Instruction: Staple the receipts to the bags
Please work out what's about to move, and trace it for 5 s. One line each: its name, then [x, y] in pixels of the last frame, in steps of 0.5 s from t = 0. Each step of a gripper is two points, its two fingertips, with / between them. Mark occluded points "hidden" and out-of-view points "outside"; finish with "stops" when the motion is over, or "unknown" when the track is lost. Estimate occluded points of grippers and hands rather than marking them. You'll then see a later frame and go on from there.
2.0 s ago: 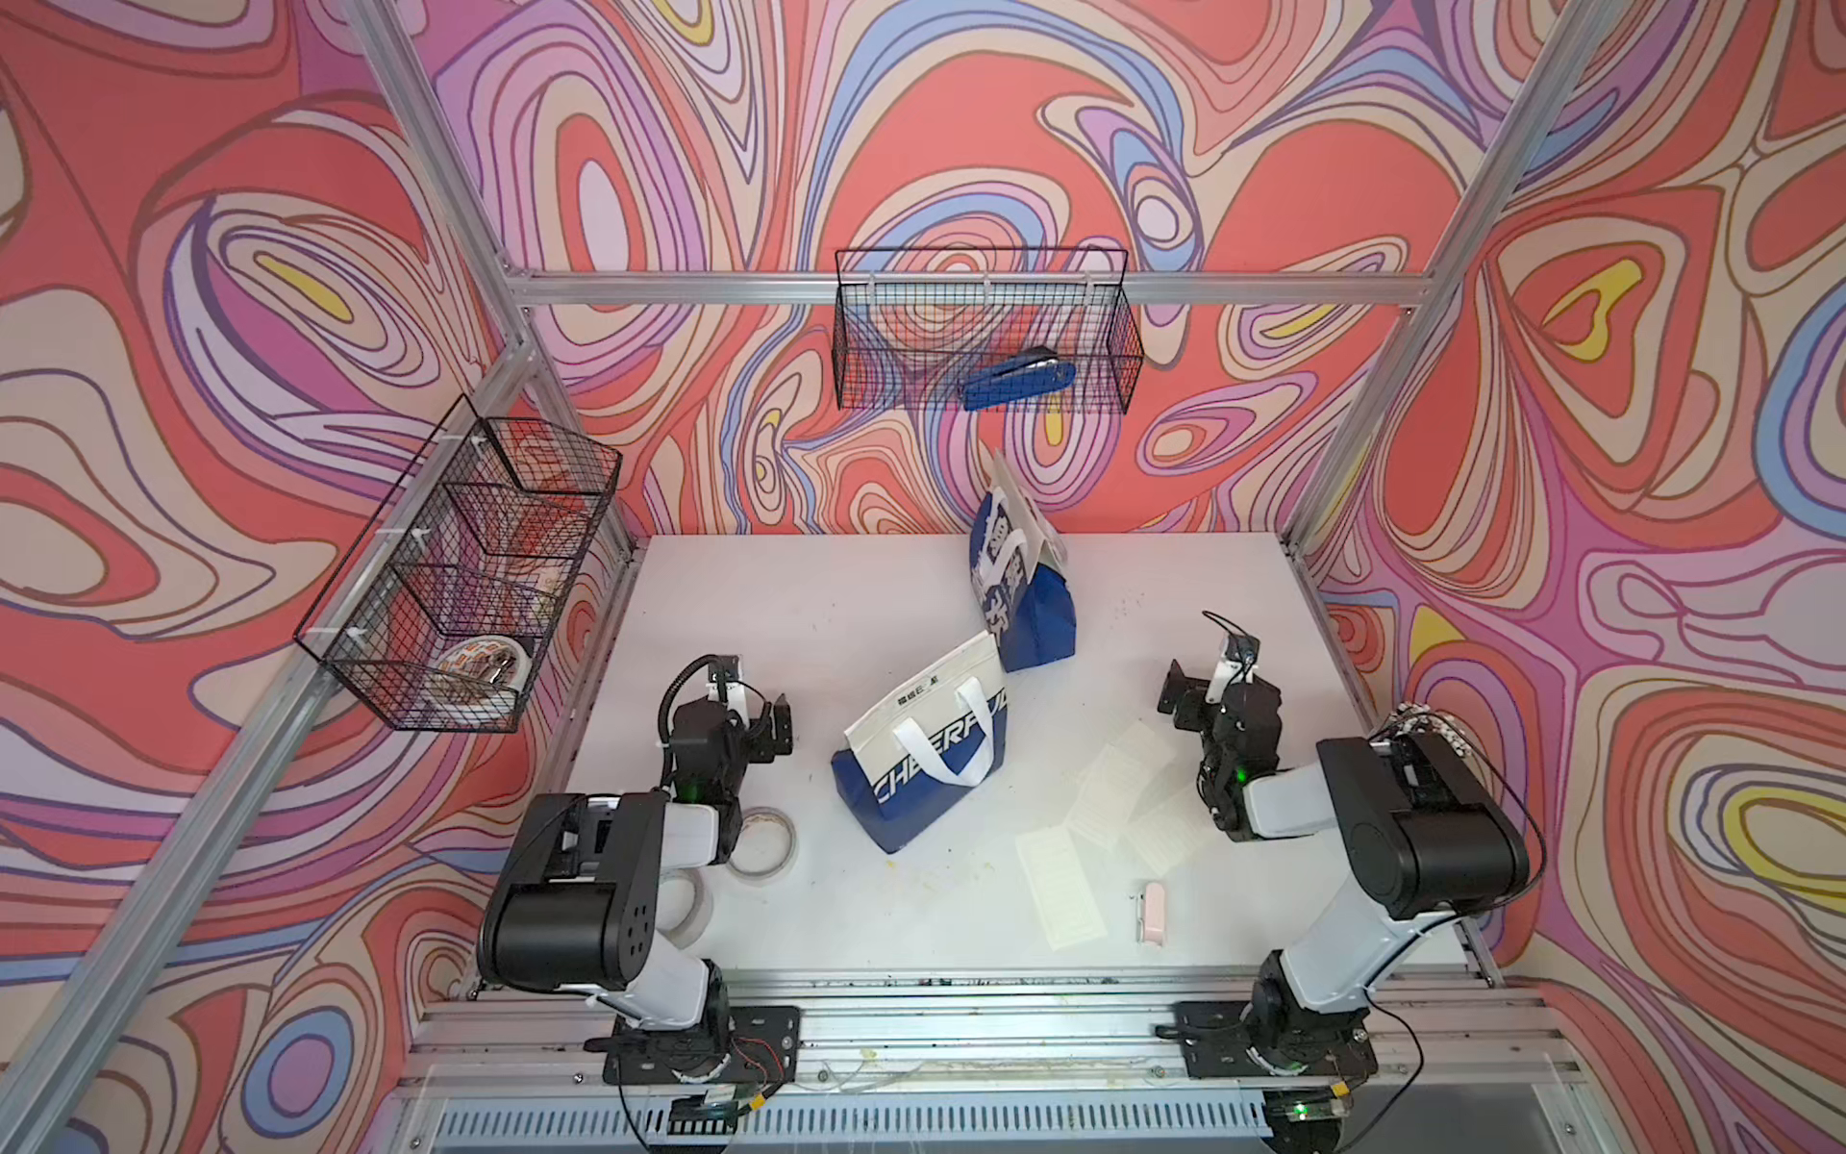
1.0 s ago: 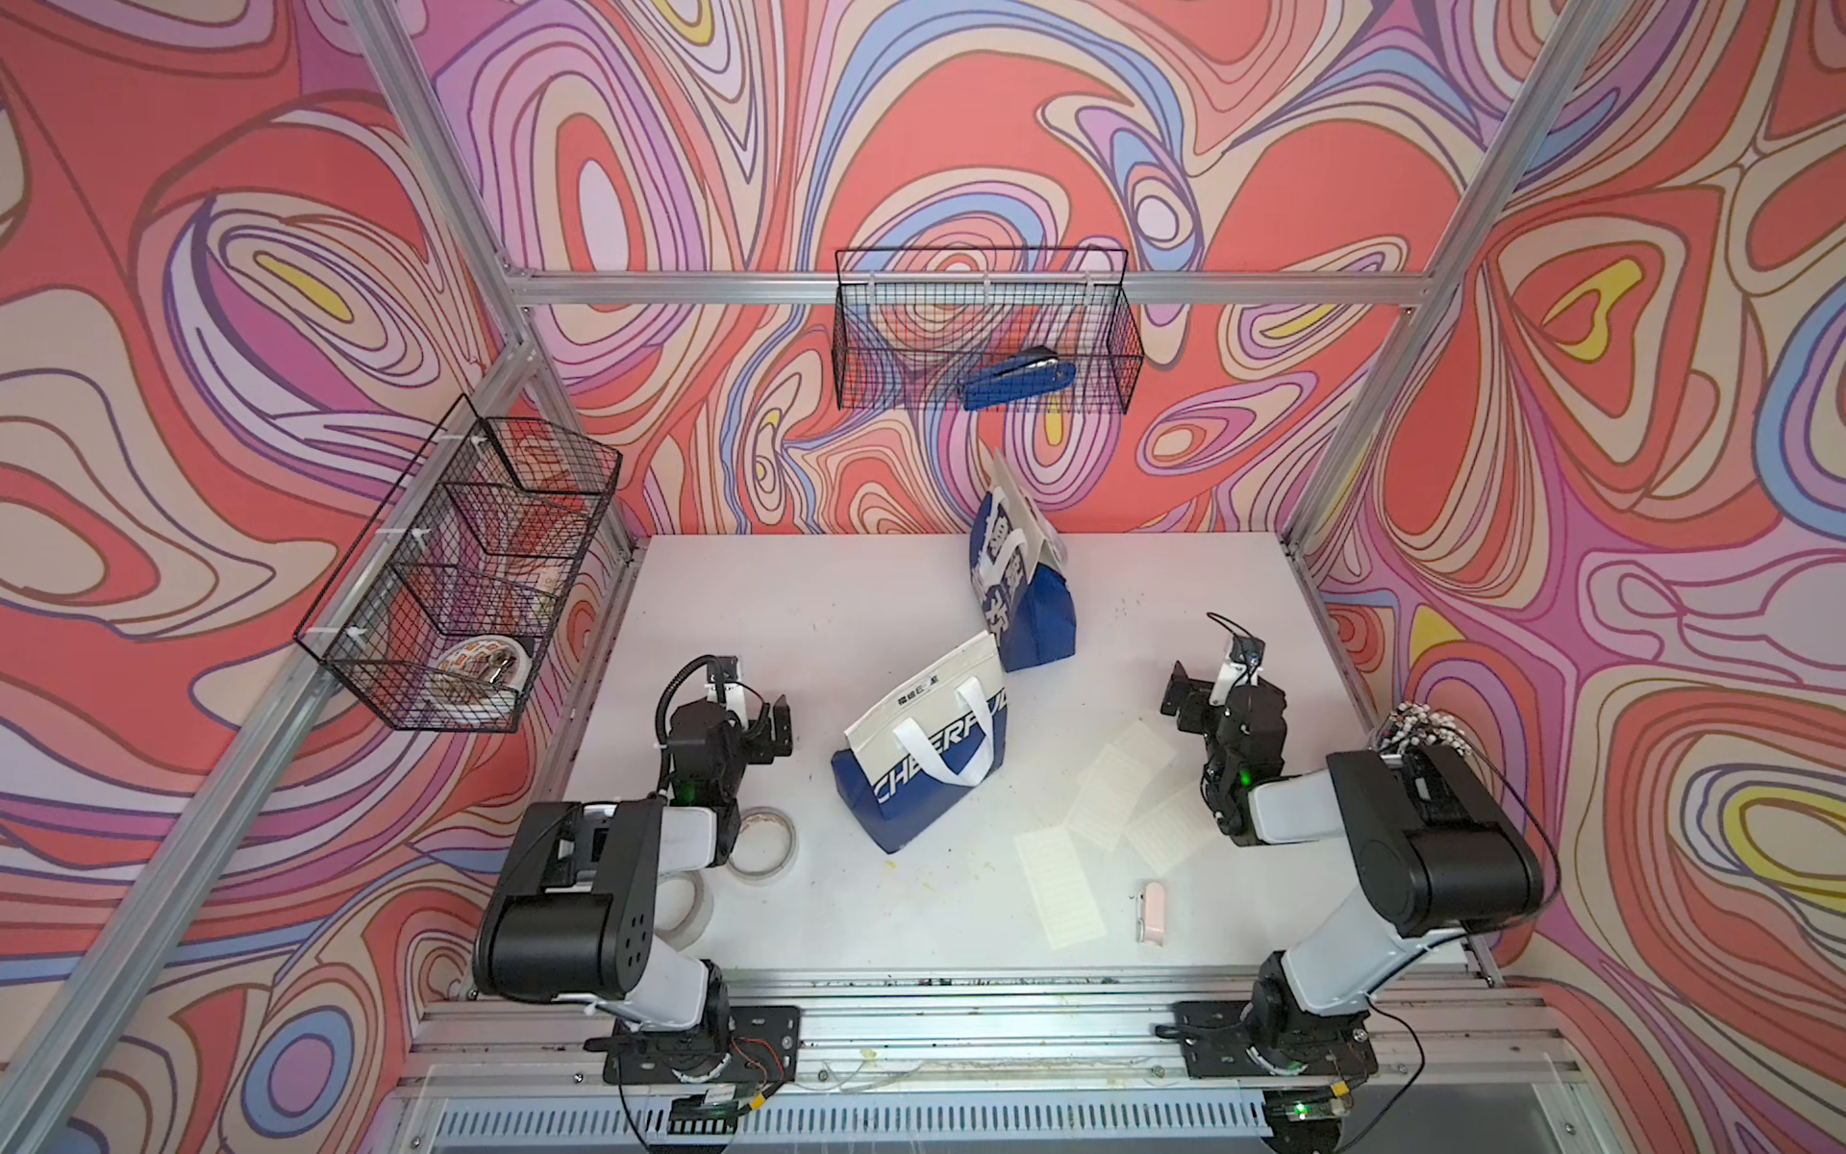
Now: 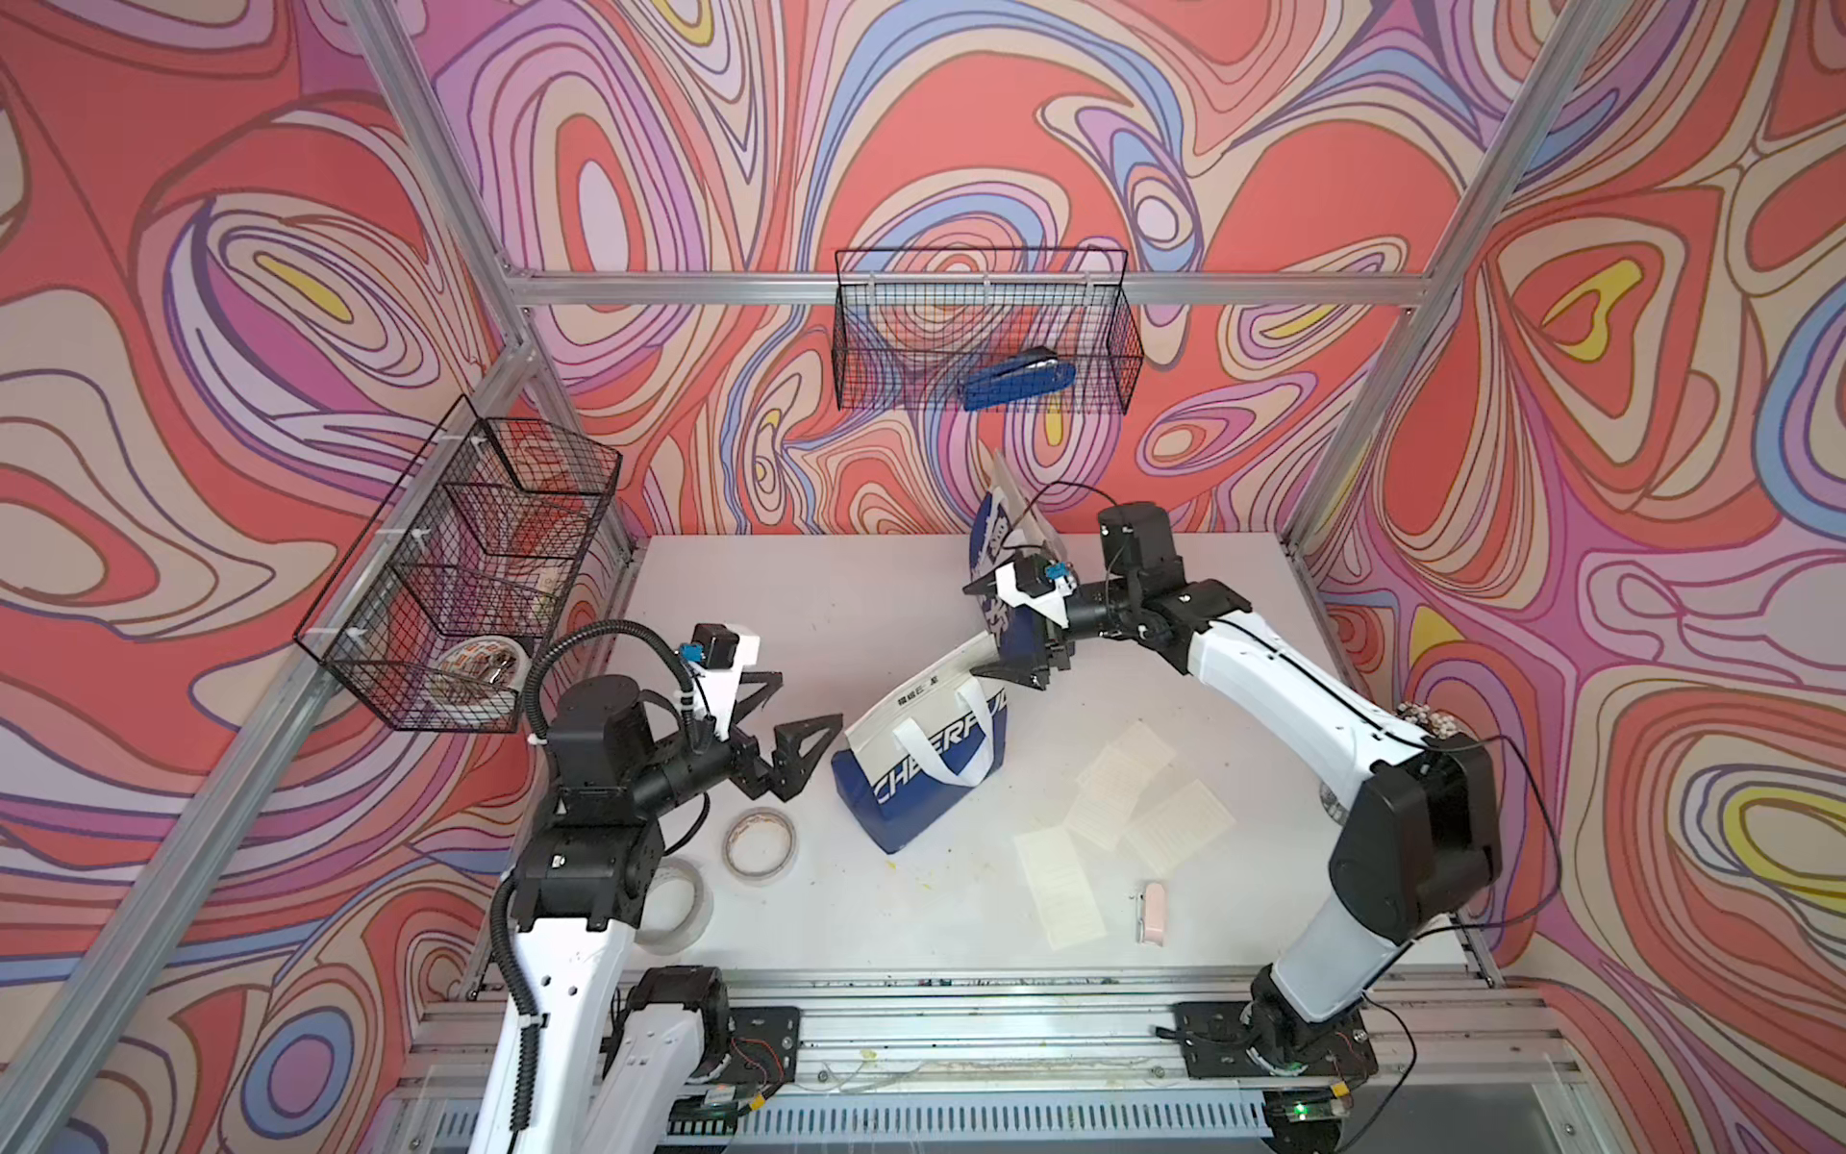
blue and white bag: [923, 744] [929, 747] [945, 704] stops
paper receipt: [1058, 886] [1058, 886] [1058, 886] [1058, 886] [1058, 886] [1058, 886] [1057, 886] [1043, 867] [1011, 821] [983, 806] [969, 810]
robot's left gripper: [781, 678]/[838, 717] [814, 704]/[854, 743] [806, 676]/[850, 710] [830, 694]/[872, 733] [865, 748]/[898, 804] [902, 792]/[924, 857] [920, 830]/[929, 905] [920, 807]/[937, 883] [916, 760]/[956, 786] [928, 793]/[958, 775] [936, 786]/[954, 770]
robot's right gripper: [972, 671]/[965, 595] [968, 675]/[968, 673] [998, 643]/[999, 642] [1012, 645]/[1032, 615] [1054, 720]/[1099, 673] [1060, 914]/[1040, 837] [1059, 901]/[1042, 841] [1054, 880]/[1047, 859] [1007, 804]/[1006, 784] [969, 795]/[969, 772] [949, 802]/[949, 779]

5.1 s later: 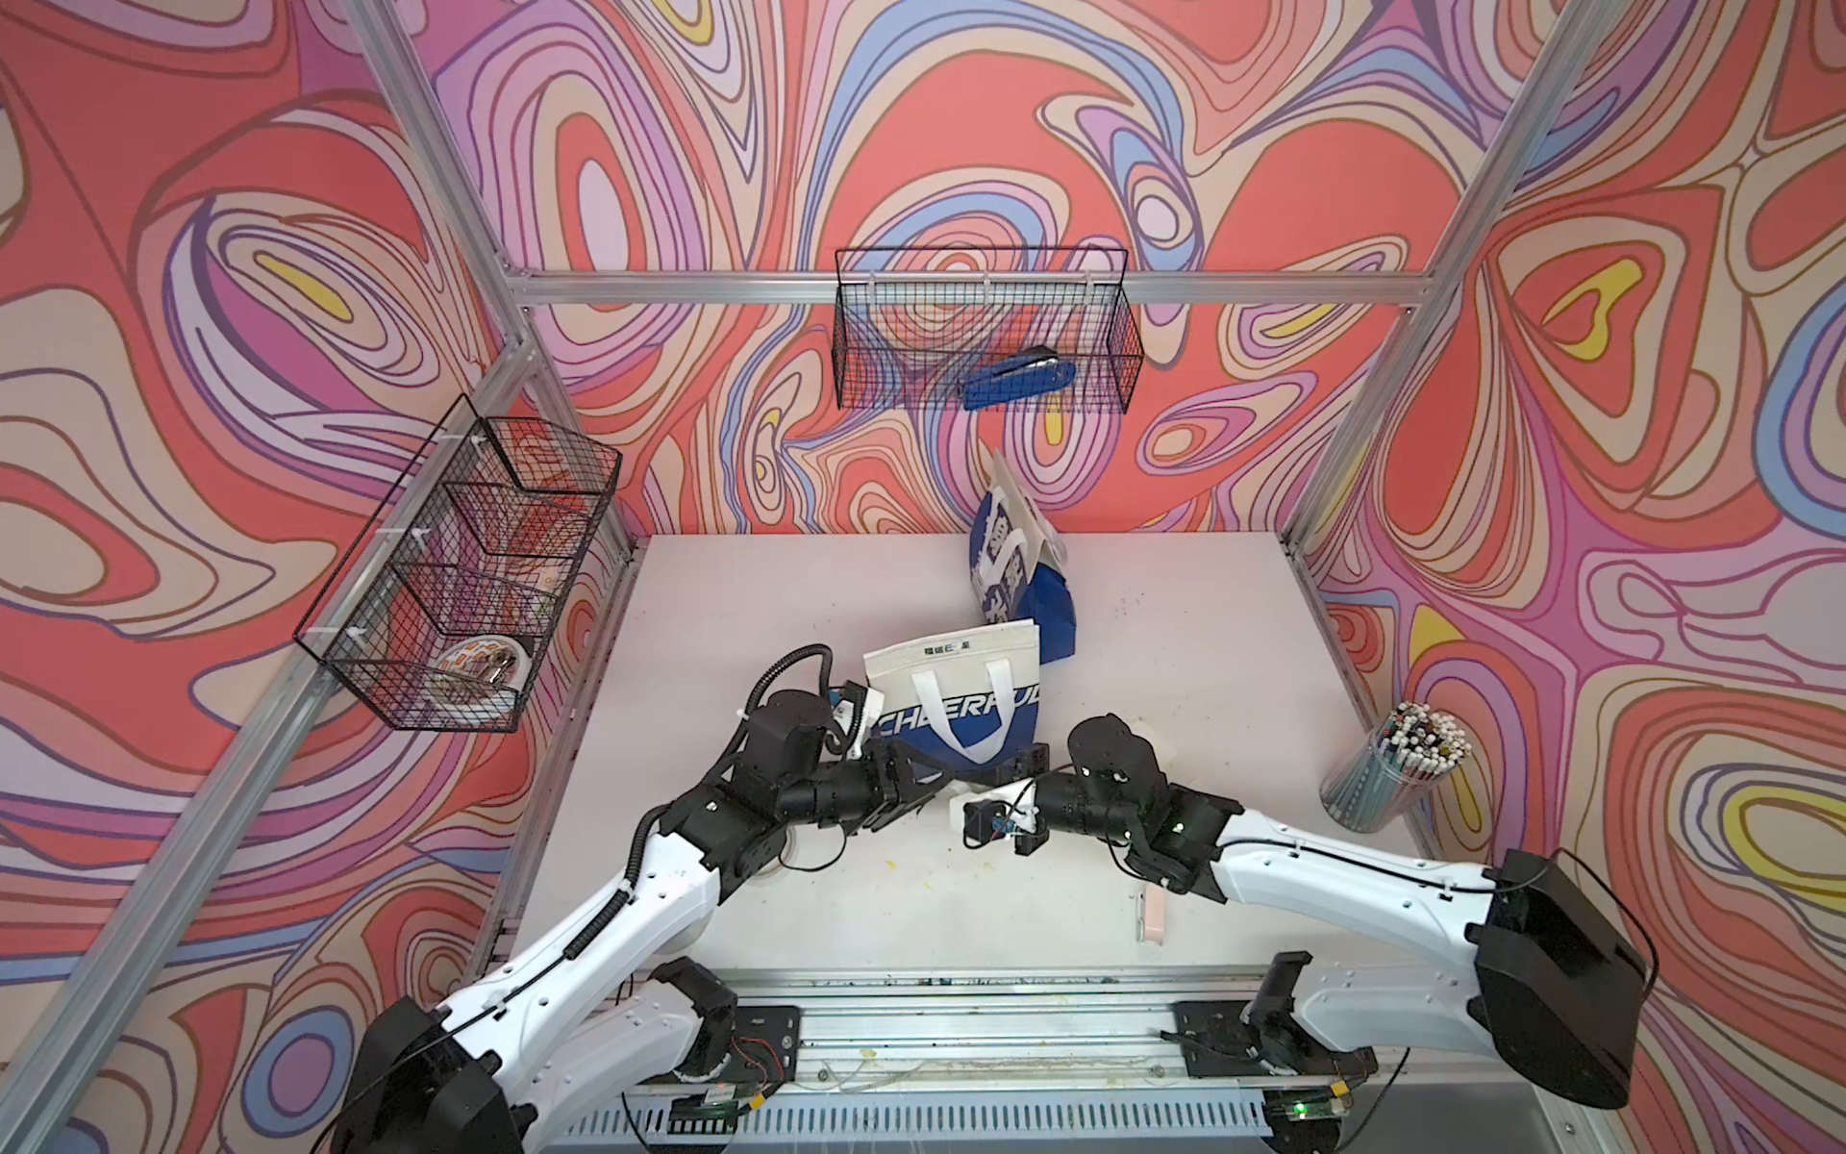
paper receipt: [966, 811] [966, 811] [955, 811] [951, 796] [954, 790] [953, 777] [920, 709] [908, 703] stops
robot's left gripper: [932, 789]/[951, 772] [921, 786]/[942, 768] [932, 775]/[944, 761] [933, 767]/[934, 766] [941, 780]/[941, 781] [936, 776]/[940, 791] [820, 632]/[883, 682] [857, 642]/[893, 682] [864, 636]/[892, 671] [878, 656]/[890, 673] [883, 647]/[893, 664]
robot's right gripper: [951, 799]/[951, 776] [952, 795]/[952, 773] [945, 795]/[945, 773] [964, 833]/[968, 770] [975, 785]/[992, 718] [962, 786]/[962, 784] [931, 695]/[932, 694] [922, 696]/[922, 695] [922, 687]/[923, 686] stops

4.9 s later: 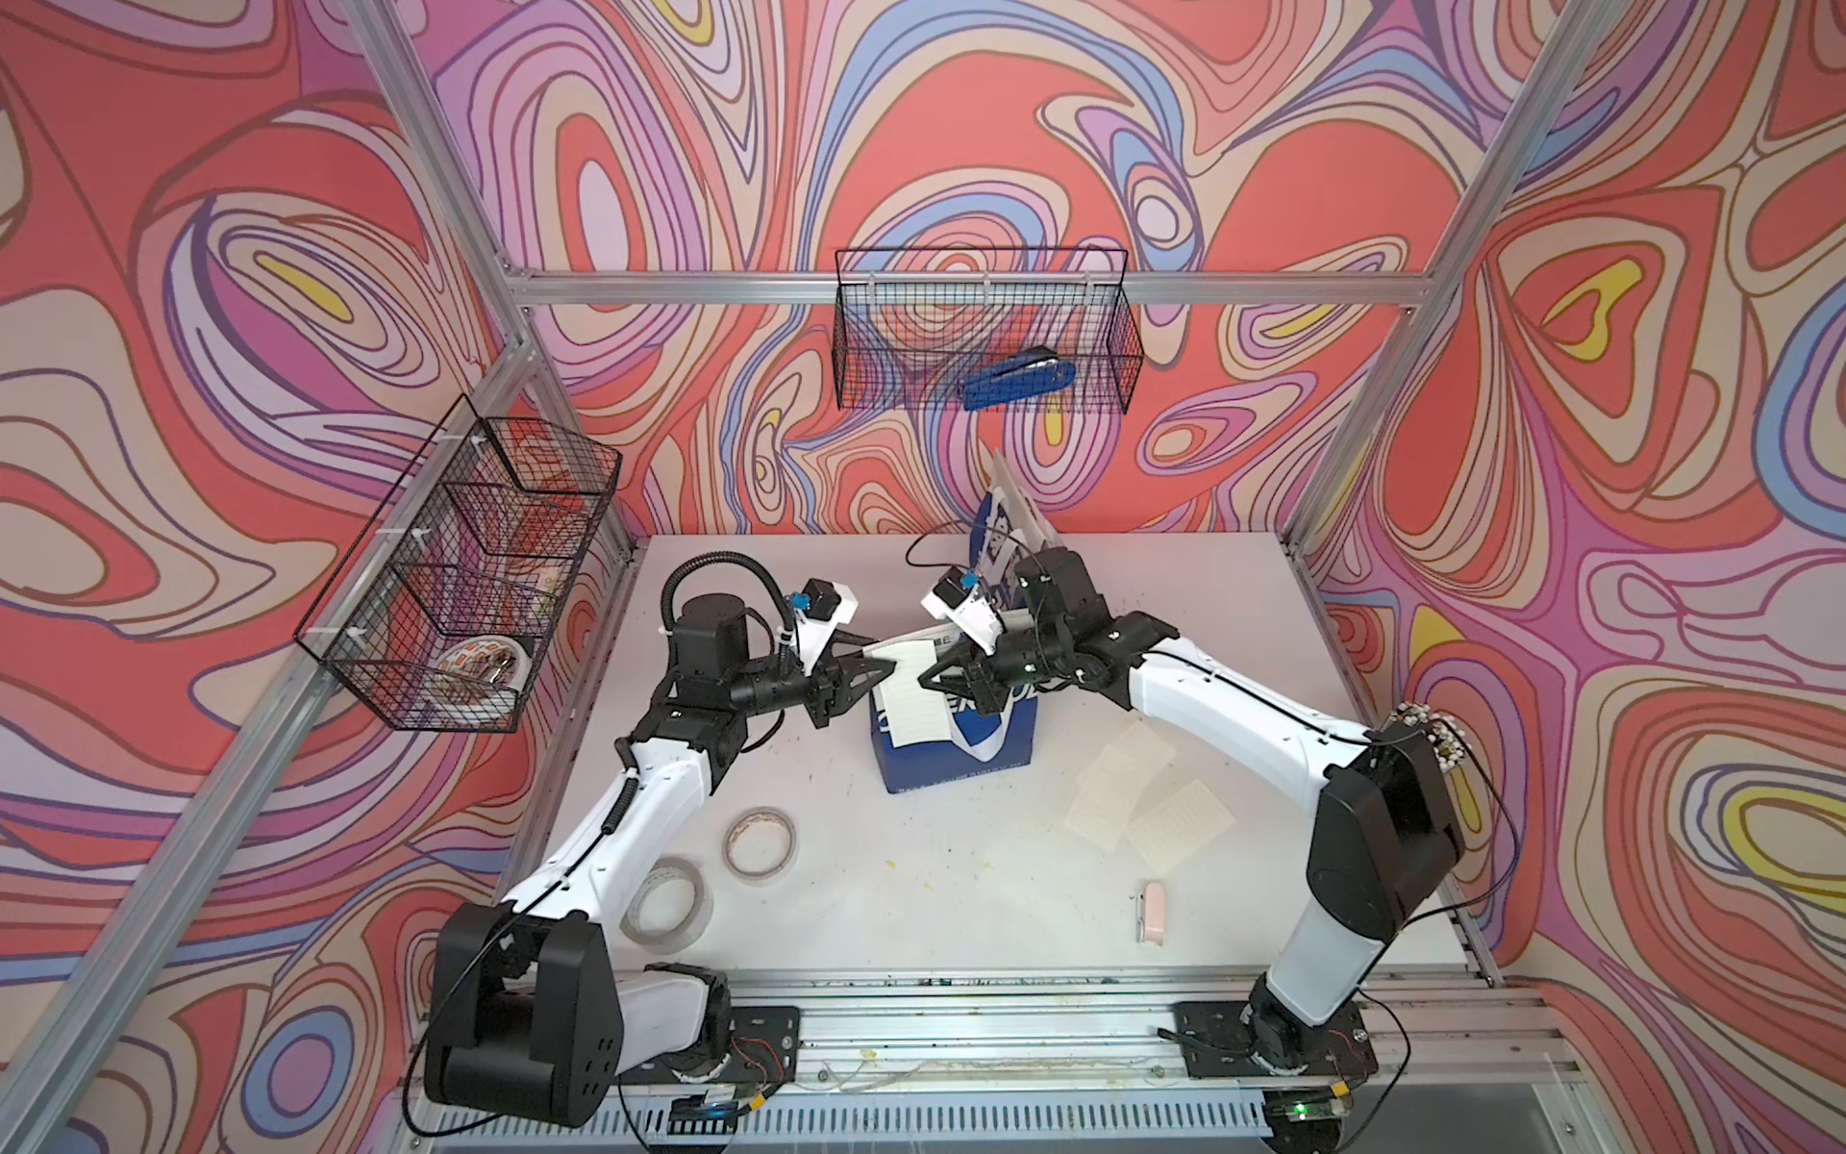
small pink stapler: [1151, 912] [1151, 912] [1151, 912] [1151, 912] [1151, 912] [1087, 831] hidden [1087, 883] stops
robot's right gripper: [922, 681]/[922, 680] [921, 679]/[922, 677] [1014, 662]/[1079, 651] [1125, 866]/[1178, 886] [1128, 905]/[1163, 919] [1077, 831]/[1093, 828] [1072, 868]/[1070, 850] [1097, 898]/[1081, 866] [1024, 765]/[1052, 728] [1097, 836]/[1146, 899] [1087, 852]/[1111, 901]

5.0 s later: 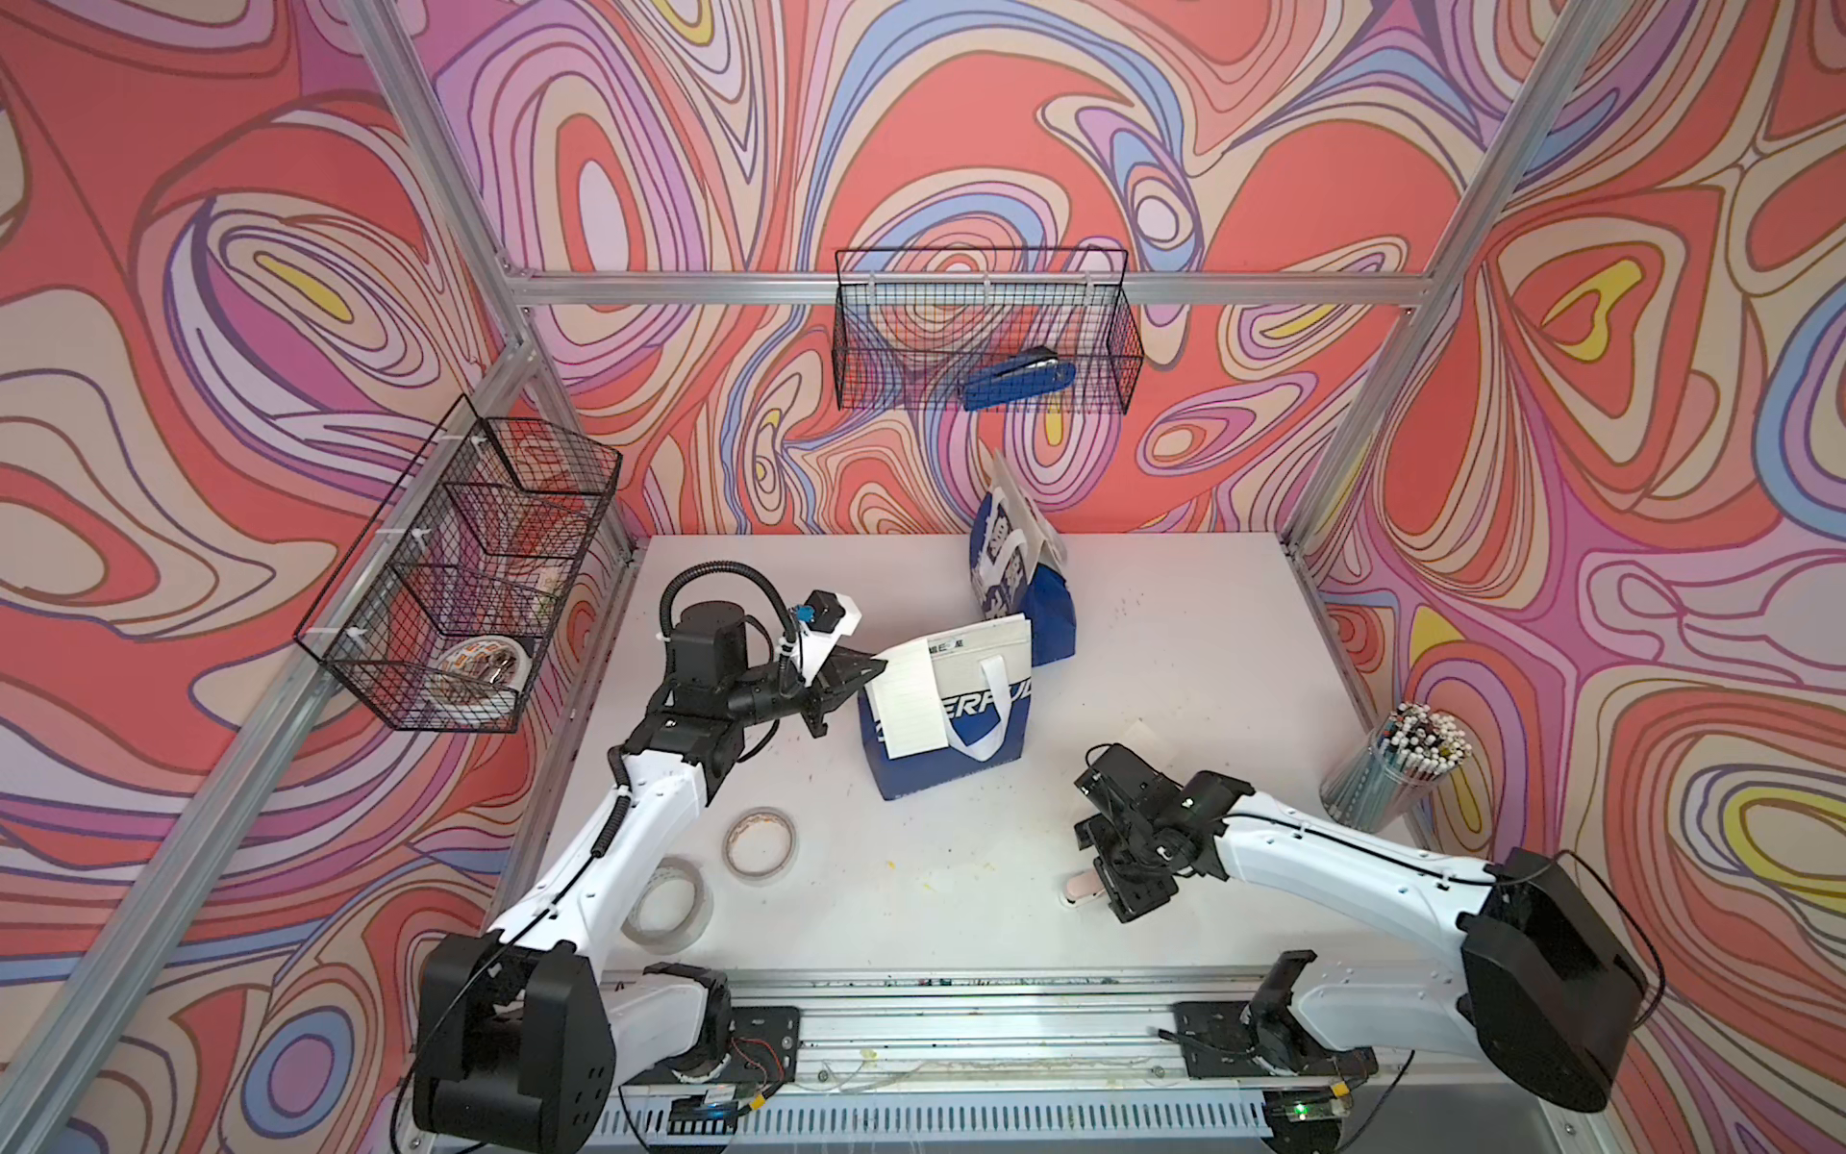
paper receipt: [906, 701] [906, 701] [906, 701] [911, 698] [915, 698] [917, 698] [917, 700] [917, 701] [917, 701] [920, 712] [921, 741]
small pink stapler: [1087, 883] [1079, 866] [1013, 675] [916, 611] [898, 617] [902, 624] [903, 630] [903, 637] [900, 640] [905, 657] [918, 697]
robot's left gripper: [883, 663]/[884, 664] [882, 665]/[883, 666] [881, 664]/[882, 665] [885, 659]/[886, 660] [885, 654]/[885, 654] [888, 654]/[889, 655] [887, 655]/[887, 656] [889, 662]/[889, 663] [890, 662]/[891, 663] [894, 674]/[895, 675] [897, 699]/[897, 700]
robot's right gripper: [1087, 849]/[1113, 901] [1099, 877]/[1109, 898] [1043, 643]/[1055, 656] [898, 596]/[911, 592] [896, 607]/[911, 601] [895, 611]/[912, 605] [886, 621]/[904, 614] [887, 638]/[906, 629] [875, 654]/[910, 633] [907, 667]/[939, 606] [923, 721]/[911, 646]

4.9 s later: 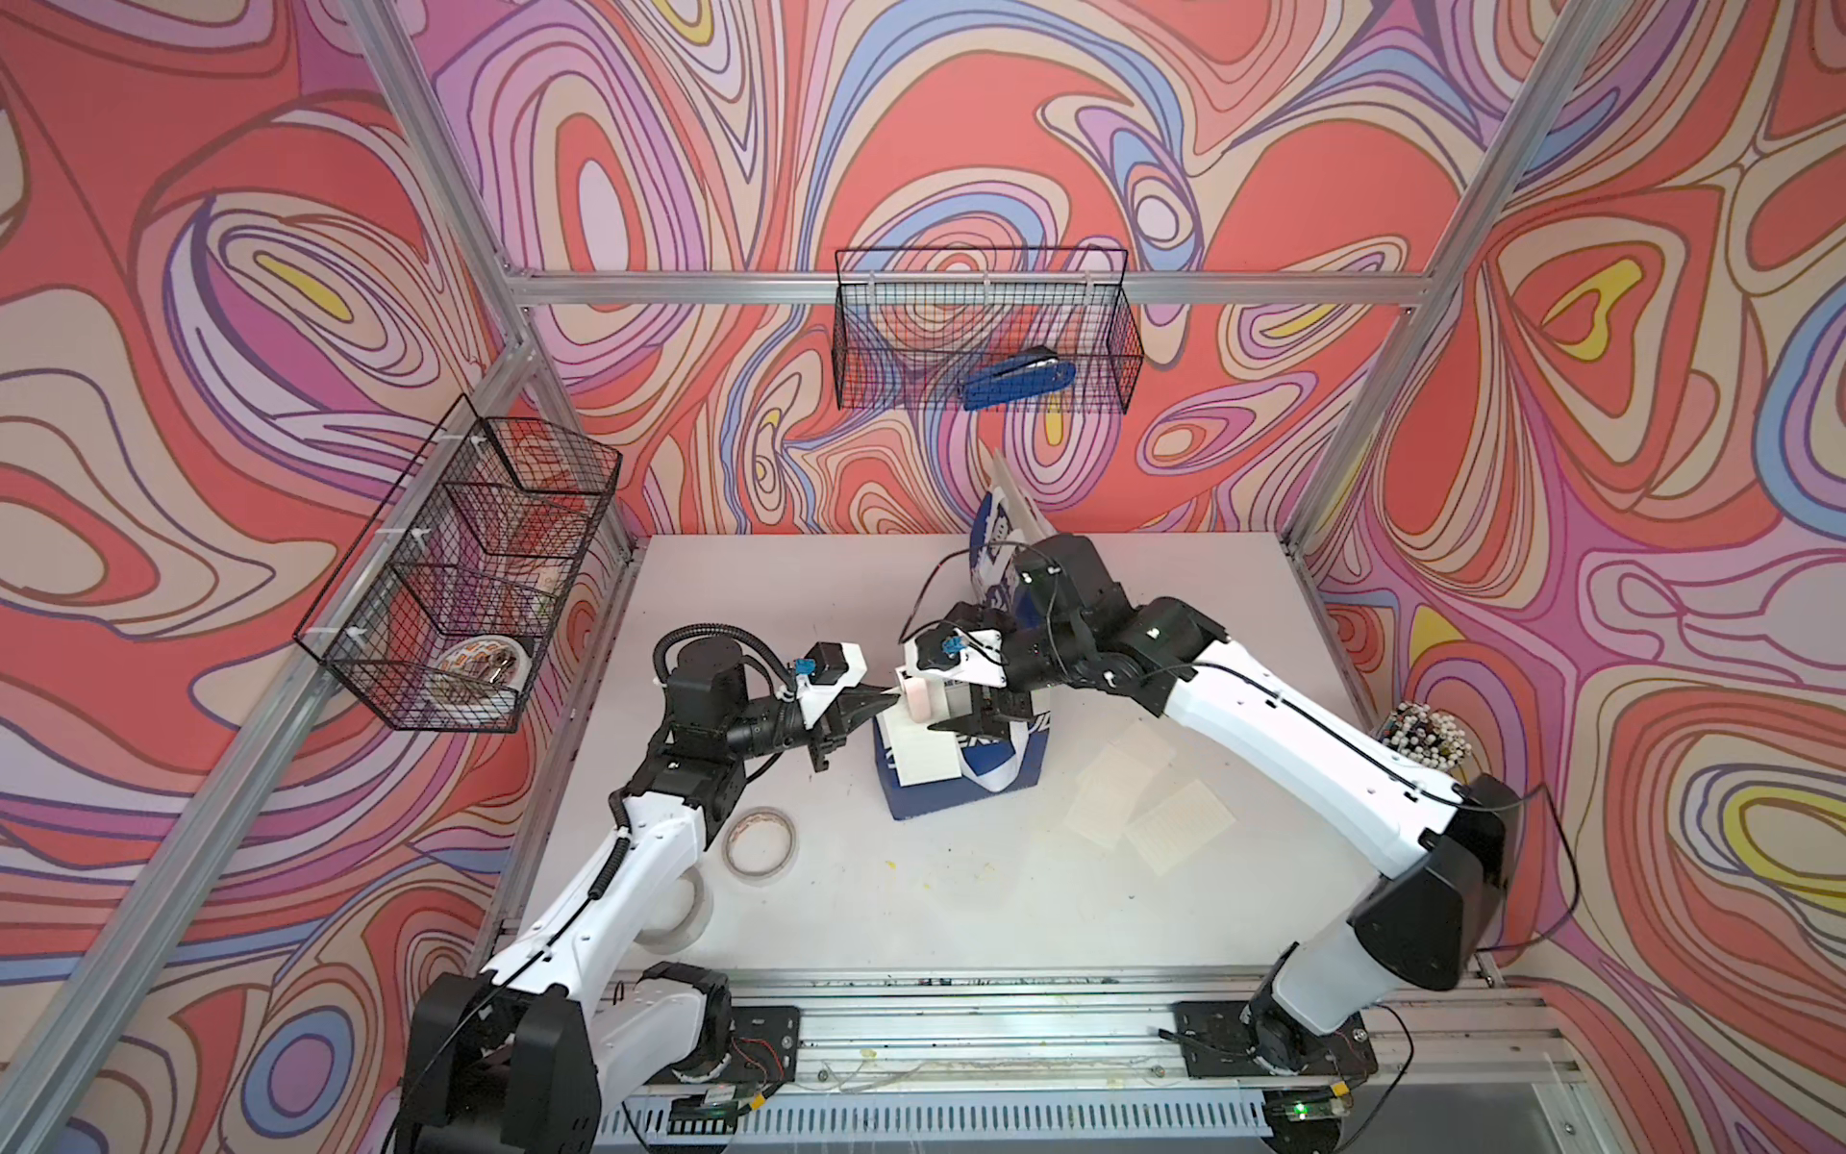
paper receipt: [920, 739] [922, 746] [923, 750] [920, 748] [916, 744] [914, 738] [912, 732] [913, 730] [914, 728] [912, 724] [897, 707]
robot's left gripper: [896, 695]/[897, 696] [899, 705]/[900, 707] [900, 706]/[900, 707] [898, 703]/[899, 705] [888, 686]/[889, 687] [887, 683]/[887, 685] [885, 681]/[886, 682] [884, 678]/[885, 679] [884, 677]/[885, 679] [884, 677]/[885, 678] [868, 658]/[869, 659]
robot's right gripper: [932, 725]/[926, 646] [926, 748]/[910, 689] [921, 741]/[911, 702] [918, 735]/[910, 699] [906, 664]/[939, 625] [874, 673]/[906, 662] [898, 647]/[910, 643] [863, 635]/[917, 616] [879, 655]/[910, 645] [900, 630]/[923, 623] [1075, 699]/[1099, 698]

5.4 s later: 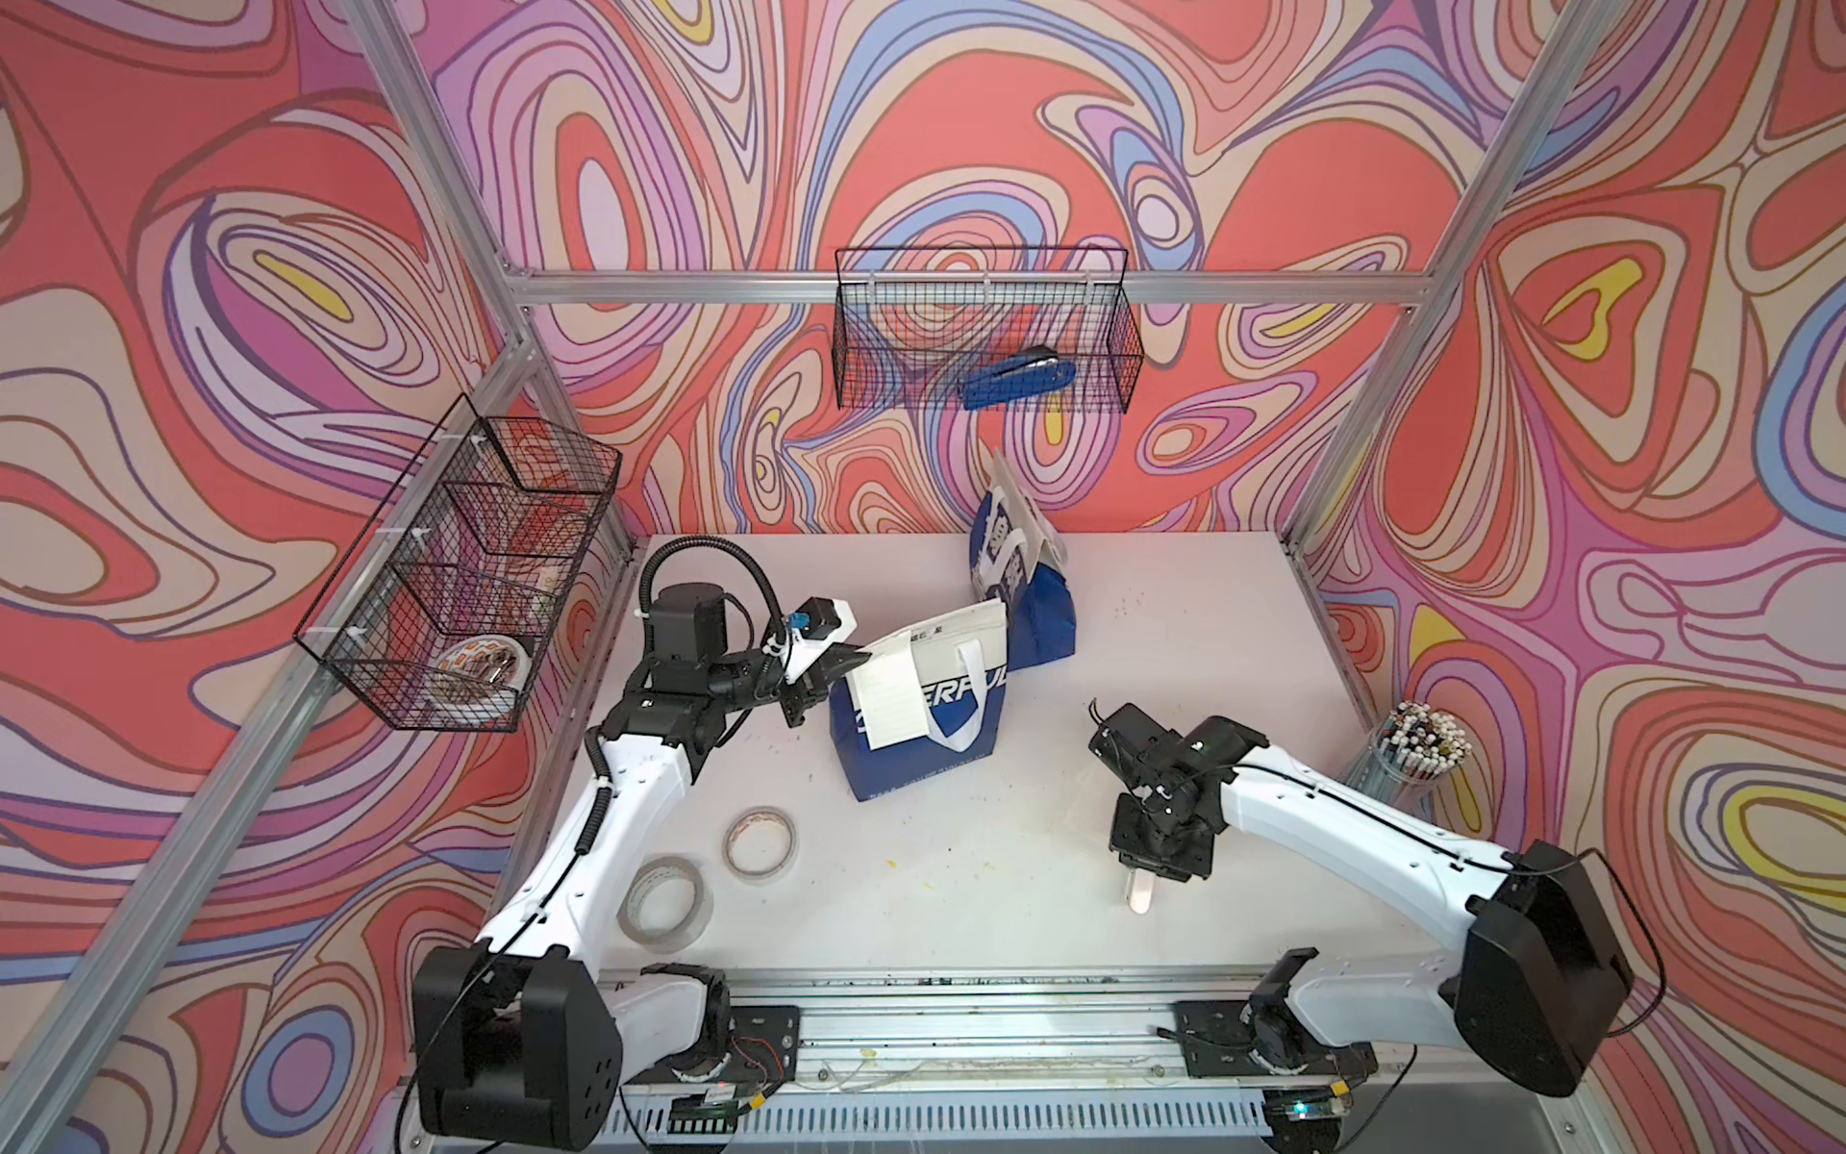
robot's left gripper: [867, 654]/[867, 655] [851, 630]/[869, 670] [843, 639]/[870, 693] stops
robot's right gripper: [1132, 863]/[1155, 870] [1151, 900]/[1177, 922] [1077, 749]/[1140, 760] [1093, 814]/[1123, 761] [1098, 803]/[1107, 780] [1095, 772]/[1101, 759] [1109, 813]/[1136, 757] [1120, 798]/[1131, 775] [1121, 788]/[1129, 766] [1105, 785]/[1122, 754] [1101, 711]/[1164, 740]

